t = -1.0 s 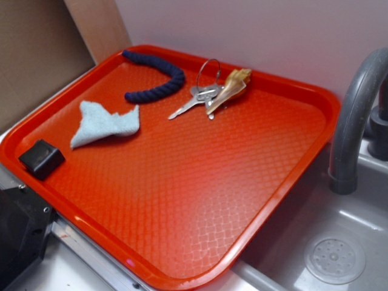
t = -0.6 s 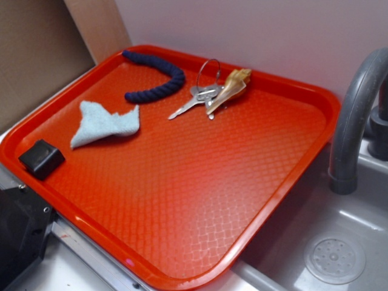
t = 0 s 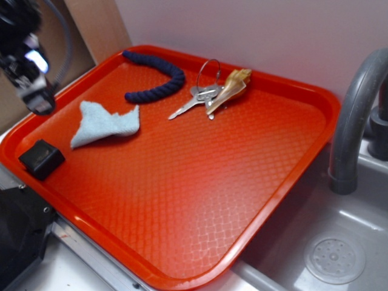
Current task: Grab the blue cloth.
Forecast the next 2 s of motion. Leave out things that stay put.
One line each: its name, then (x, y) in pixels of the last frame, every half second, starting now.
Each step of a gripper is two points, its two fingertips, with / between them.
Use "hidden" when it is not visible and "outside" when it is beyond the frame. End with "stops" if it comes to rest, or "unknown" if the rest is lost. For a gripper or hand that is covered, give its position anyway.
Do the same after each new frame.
black robot gripper: (45, 111)/(35, 52) (90, 155)/(91, 94) (93, 155)/(89, 104) (98, 151)/(95, 110) (96, 141)/(94, 118)

